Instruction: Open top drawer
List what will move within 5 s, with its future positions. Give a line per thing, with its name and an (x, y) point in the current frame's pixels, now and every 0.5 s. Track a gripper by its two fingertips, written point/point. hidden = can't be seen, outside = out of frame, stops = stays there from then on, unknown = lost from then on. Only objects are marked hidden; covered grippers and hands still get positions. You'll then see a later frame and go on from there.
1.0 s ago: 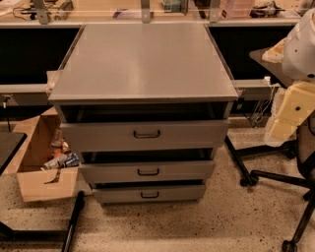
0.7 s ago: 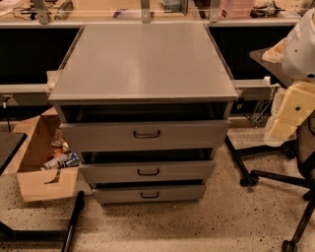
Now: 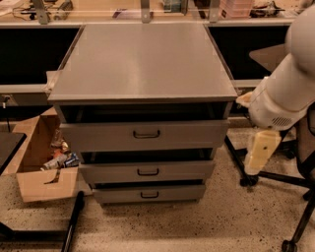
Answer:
gray drawer with black handle: (145, 127) (145, 127) (145, 127) (145, 127) (145, 127) (145, 128) (145, 132) (145, 135) stops
robot gripper with yellow fingers: (237, 100)/(250, 173) (220, 124)/(238, 188) (215, 128)/(233, 190) (205, 122)/(224, 178) (197, 118)/(215, 169) (192, 119)/(208, 163) (193, 126)/(203, 157) (193, 132)/(199, 152) (193, 136)/(198, 152) stops

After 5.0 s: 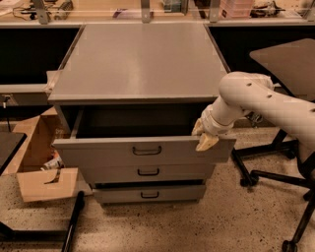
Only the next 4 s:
gray drawer with black handle: (145, 136) (145, 136) (145, 136) (145, 136) (145, 138) (145, 147) (145, 156) stops
robot gripper with yellow fingers: (192, 134)/(197, 150) (190, 121)/(204, 160) (190, 117)/(208, 167) (188, 130)/(208, 178) (188, 137)/(207, 182) (195, 156)/(207, 184) (202, 175)/(206, 186) (201, 177)/(206, 187) (201, 177)/(206, 188)

